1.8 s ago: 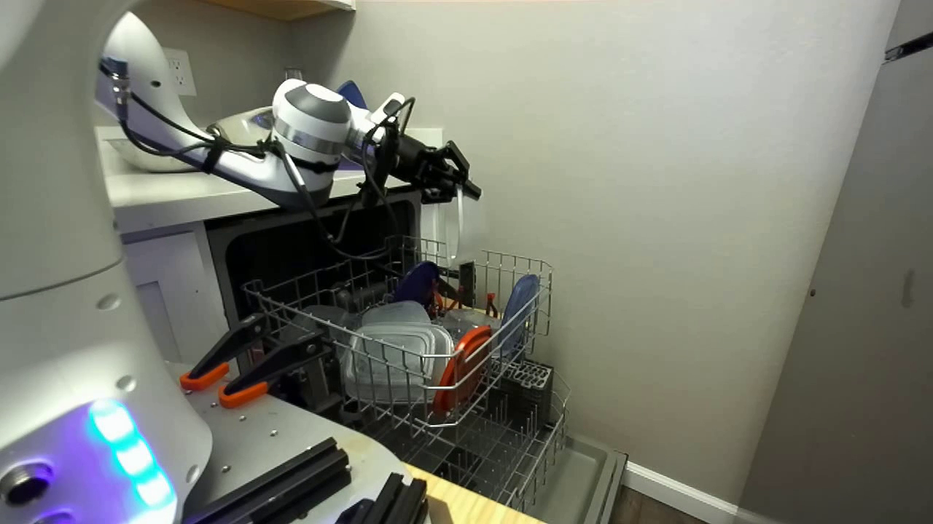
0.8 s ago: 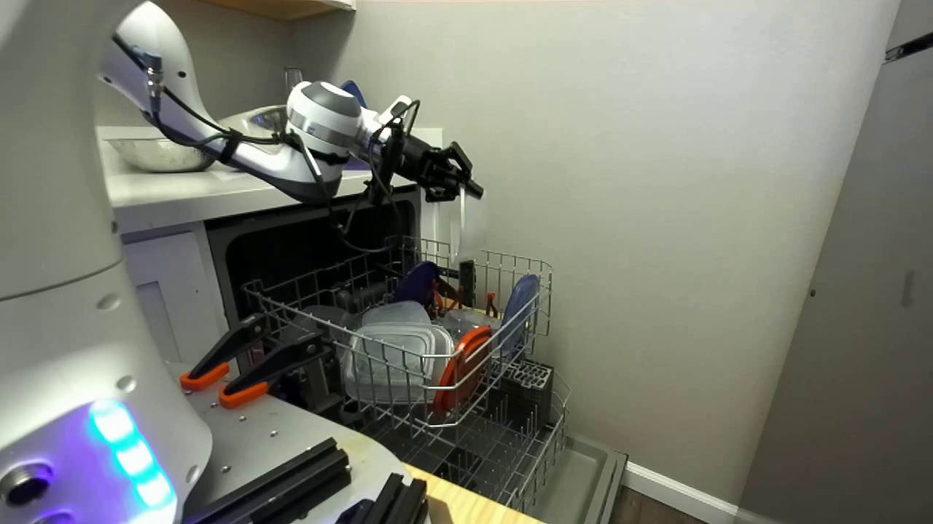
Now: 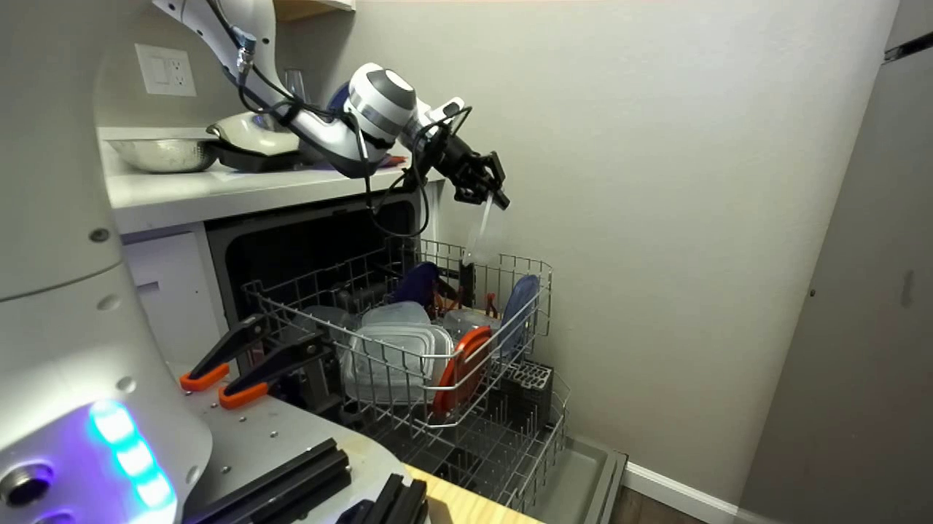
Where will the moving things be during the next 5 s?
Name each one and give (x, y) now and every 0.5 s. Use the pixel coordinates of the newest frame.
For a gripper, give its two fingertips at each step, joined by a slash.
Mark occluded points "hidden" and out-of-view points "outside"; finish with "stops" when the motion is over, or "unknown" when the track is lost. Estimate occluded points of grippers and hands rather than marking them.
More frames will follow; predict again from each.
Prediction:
clear plastic container: (485, 233) (458, 251) (446, 258) (434, 264) (423, 271) (470, 302) stops
gripper: (509, 204)/(507, 206) (481, 226)/(479, 228) (476, 229)/(475, 231) (450, 231)/(449, 233) (446, 230)/(439, 241) (432, 243)/(409, 265) (428, 254)/(393, 274) (456, 267)/(419, 286) (467, 277)/(430, 292) (468, 287)/(431, 299) (455, 301)/(427, 308)

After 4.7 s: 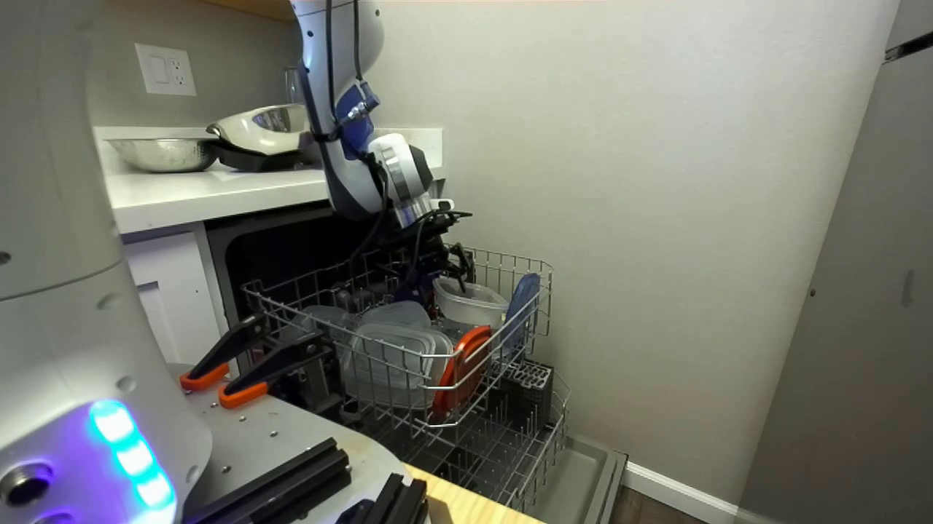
clear plastic container: (471, 303) (471, 304) (459, 294) (434, 277) (402, 253) (378, 238) (350, 245) (337, 240) (340, 244) (341, 248) (341, 251)
gripper: (463, 292)/(428, 303) (451, 302)/(431, 307) (434, 292)/(432, 292) (410, 259)/(408, 258) (380, 232)/(378, 231) (361, 208)/(360, 206) (339, 220)/(337, 218) (333, 207)/(332, 205) (335, 213)/(334, 211) (339, 224)/(338, 222) (339, 219)/(339, 217)

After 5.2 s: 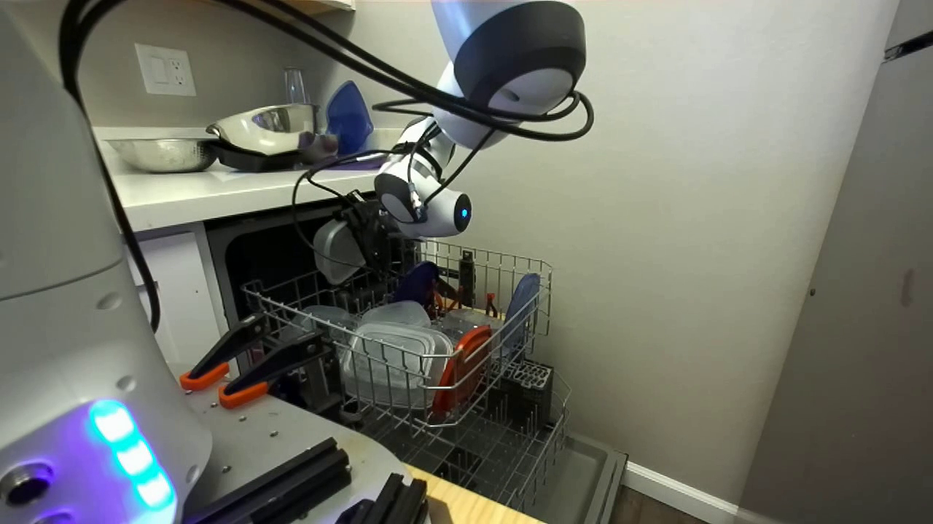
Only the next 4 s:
clear plastic container: (341, 252) (336, 263) (347, 275) (363, 287) (367, 294) stops
gripper: (339, 222)/(338, 220) (333, 234)/(332, 232) (351, 253)/(349, 248) (370, 267)/(361, 244) (378, 254)/(357, 219) (371, 241)/(342, 206) (359, 229)/(326, 199) (353, 234)/(318, 208) (354, 234)/(318, 208)

